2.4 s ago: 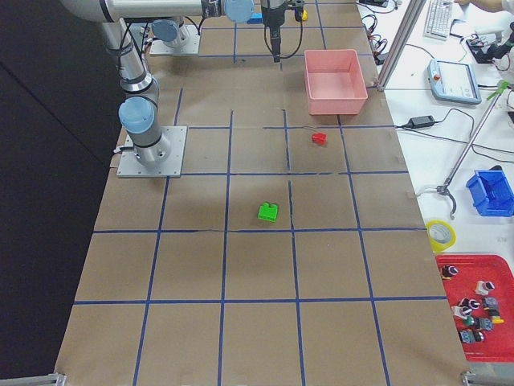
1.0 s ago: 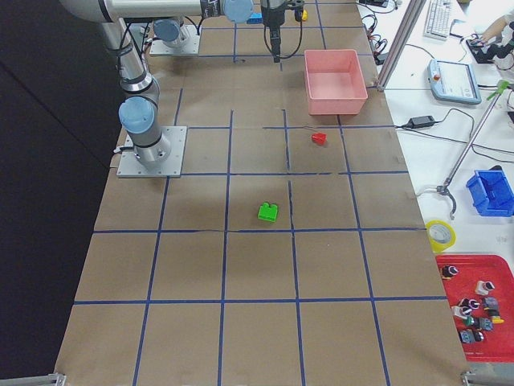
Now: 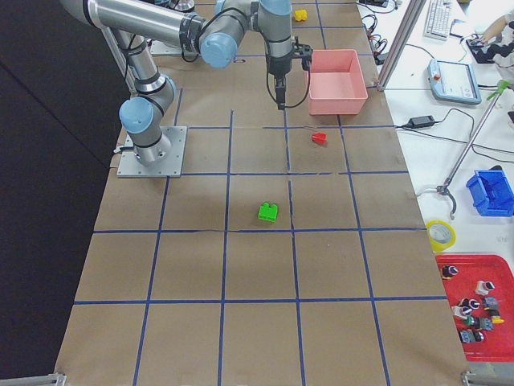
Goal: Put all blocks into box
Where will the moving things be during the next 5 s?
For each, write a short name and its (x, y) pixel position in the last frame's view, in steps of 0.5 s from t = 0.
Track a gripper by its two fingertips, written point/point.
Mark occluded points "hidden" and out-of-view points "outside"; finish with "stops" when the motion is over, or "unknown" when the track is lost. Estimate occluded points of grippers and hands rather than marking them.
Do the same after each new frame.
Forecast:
robot's left gripper: outside outside outside (260, 4)/(263, 12) (260, 12)/(262, 19) (260, 16)/(262, 24) (259, 18)/(261, 25) (259, 19)/(261, 24) (262, 13)/(264, 19) outside outside
robot's right gripper: (282, 93)/(282, 110) (286, 117)/(283, 137) (276, 151)/(273, 172) (277, 180)/(276, 201) (277, 192)/(277, 213) (274, 199)/(273, 220) (272, 202)/(270, 223) (271, 203)/(269, 225) (271, 206)/(269, 224) stops

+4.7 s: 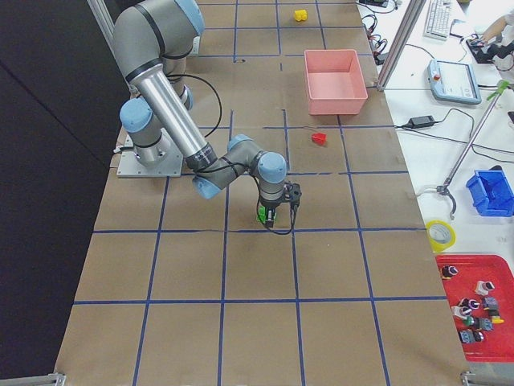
green block: (267, 214) (267, 214) (267, 215) (268, 216) (268, 215) (269, 214) (274, 206) (292, 181) (306, 135) (320, 88) (331, 57)
blue block: hidden (315, 2) (323, 17) (331, 31) (332, 28) (333, 25) (333, 26) (330, 38) (329, 52) (327, 65) (326, 76)
robot's left gripper: outside outside/(316, 0) (332, 22)/(335, 29) (339, 33)/(342, 41) (339, 33)/(342, 41) (340, 25)/(343, 32) (341, 21)/(344, 29) (337, 36)/(340, 43) (335, 43)/(339, 53) (338, 12)/(343, 22) outside
robot's right gripper: (270, 210)/(269, 222) (270, 210)/(269, 222) (271, 209)/(270, 221) (272, 208)/(271, 220) (273, 209)/(272, 219) (273, 210)/(273, 213) (275, 207)/(275, 209) (297, 177)/(297, 178) (315, 118)/(315, 119) (323, 68)/(322, 69) (340, 50)/(340, 51)

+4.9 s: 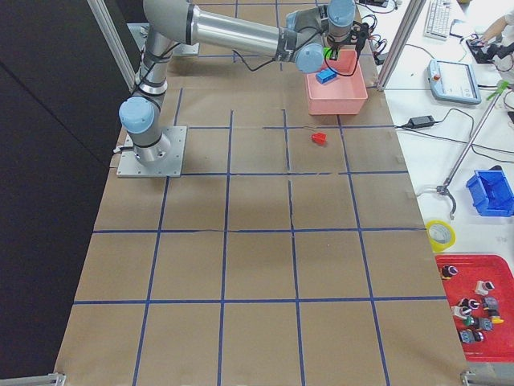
green block: (330, 53) (335, 69) (339, 85) (342, 96) stops
red block: (319, 138) (319, 138) (319, 138) (319, 138) (319, 138) (319, 138) (319, 138) (319, 138) (318, 139) (319, 136) (324, 122)
yellow block: hidden hidden hidden (300, 15) (300, 15) (300, 15) (300, 15) (300, 15) (300, 15) (303, 14) (314, 13)
robot's left gripper: outside outside outside outside (303, 1)/(307, 10) (298, 11)/(302, 20) (299, 12)/(303, 20) (299, 13)/(303, 21) (301, 14)/(304, 20) (302, 13)/(304, 18) outside/(313, 2)
robot's right gripper: (336, 51)/(335, 52) (344, 50)/(343, 52) (345, 44)/(342, 61) (339, 65)/(339, 85) (323, 98)/(323, 114) (320, 114)/(318, 129) (319, 126)/(316, 140) (319, 132)/(317, 147) (320, 134)/(317, 147) (320, 137)/(318, 144) (323, 133)/(322, 139)

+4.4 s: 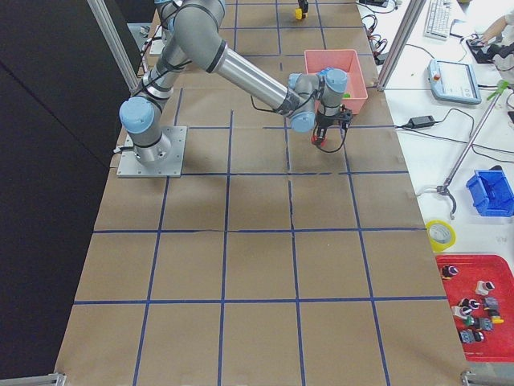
red block: (318, 140) (323, 126) (327, 112) (332, 98) hidden hidden hidden hidden (320, 90) stops
yellow block: (300, 14) (311, 13) (322, 13) (333, 13) (336, 35) (339, 58) (342, 81) stops
robot's left gripper: (301, 14)/(304, 19) (307, 3)/(309, 8) outside (334, 13)/(338, 18) (332, 40)/(335, 46) (333, 42)/(338, 49) (334, 18)/(339, 26) outside outside outside outside
robot's right gripper: (320, 136)/(318, 146) (322, 136)/(320, 142) (325, 122)/(324, 128) (333, 97)/(332, 103) (337, 75)/(335, 82) (333, 66)/(331, 74) (332, 60)/(330, 68) (332, 54)/(328, 72) (335, 61)/(334, 80) (328, 56)/(331, 74) (297, 50)/(299, 67)

